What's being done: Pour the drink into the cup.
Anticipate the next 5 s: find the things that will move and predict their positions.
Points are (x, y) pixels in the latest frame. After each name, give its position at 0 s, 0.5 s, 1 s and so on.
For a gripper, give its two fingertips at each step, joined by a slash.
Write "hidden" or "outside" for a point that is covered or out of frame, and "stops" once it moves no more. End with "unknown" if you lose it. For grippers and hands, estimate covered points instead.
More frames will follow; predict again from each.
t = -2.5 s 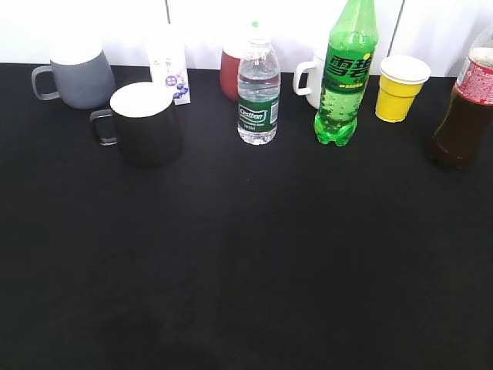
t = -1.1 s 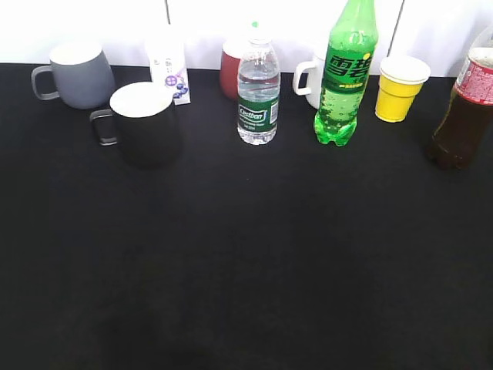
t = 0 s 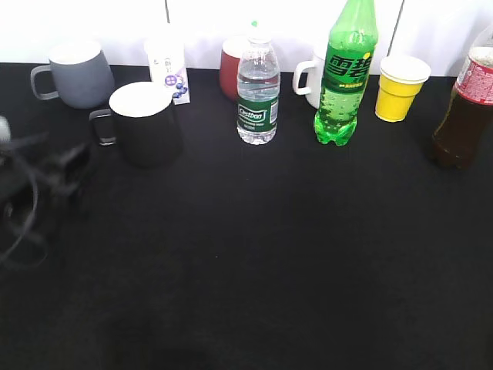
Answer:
black mug with white interior: (142, 125) (142, 125) (139, 123) (137, 136) (129, 118) (117, 78) (105, 37) (102, 28) stops
robot's left gripper: (49, 145)/(82, 152) (74, 114)/(105, 121) (100, 113)/(110, 116) (111, 114)/(113, 115) (100, 74)/(102, 75) outside outside outside outside outside outside
robot's right gripper: outside outside outside outside outside outside outside (477, 159)/outside (453, 130)/outside (441, 117)/(478, 120) (447, 96)/(478, 101)

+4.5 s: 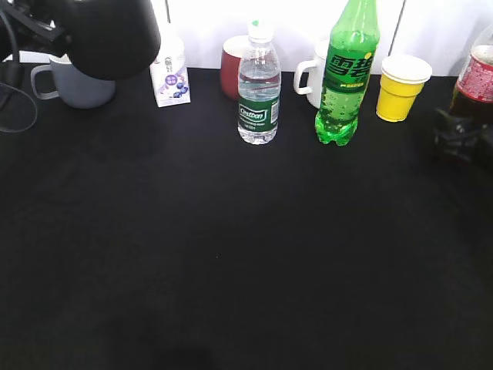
black mug with white interior: (103, 29) (104, 30) (110, 42) (132, 80) (229, 110) (298, 107) (304, 110) (297, 116) (293, 124) (293, 129) (293, 132)
cola bottle with red label: (471, 99) (472, 95) (477, 51) hidden (488, 39) (480, 42) (458, 38) (443, 46) (439, 59) (440, 66) (439, 60)
robot's left gripper: outside outside outside (136, 48)/(137, 49) (257, 51)/(258, 53) (321, 57)/(322, 59) (322, 59)/(323, 61) (310, 74)/(311, 75) (307, 79)/(308, 80) (309, 85)/(310, 86) (309, 88)/(310, 89)
robot's right gripper: (441, 116)/(479, 119) (448, 95)/(478, 99) (460, 41)/(484, 42) outside (483, 58)/outside (468, 84)/(490, 61) (447, 76)/(467, 42) (452, 77)/(466, 39) (463, 73)/(472, 35) (471, 71)/(476, 32) (471, 44)/(475, 4)

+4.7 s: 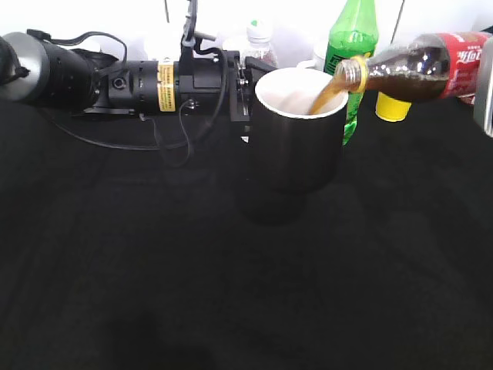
black mug with white interior: (293, 129) (292, 134) (292, 138) (291, 140) (254, 99) (144, 12) (62, 12) (100, 65) (142, 109) (144, 118) (148, 121)
cola bottle with red label: (441, 66) (439, 56) (437, 46) (451, 34) (479, 15) hidden hidden hidden hidden hidden hidden
robot's left gripper: (309, 86)/(310, 88) (309, 92)/(310, 94) (309, 95)/(309, 96) (308, 97)/(309, 98) (295, 90)/(296, 91) outside outside (42, 85)/(44, 85) (117, 93)/(119, 94) (115, 100)/(119, 100) (109, 110)/(126, 111)
robot's right gripper: (473, 69)/(478, 31) (471, 44)/(475, 4) (474, 43)/(478, 3) (470, 42)/(475, 3) outside outside stops

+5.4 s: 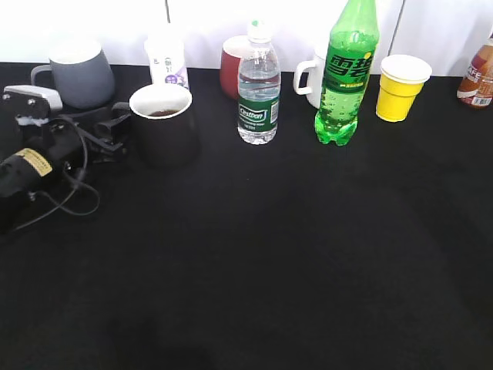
cola bottle with red label: hidden hidden (491, 119) (479, 128) (473, 101) (472, 103) (473, 107) (476, 114) (479, 125) stops
robot's left gripper: (112, 117)/(135, 121) (89, 125)/(113, 132) outside stops
robot's right gripper: outside outside outside (464, 106)/(491, 107) (458, 106)/(484, 108) (432, 123)/(470, 127) (442, 131)/(482, 135) (451, 145)/outside (469, 144)/outside outside outside

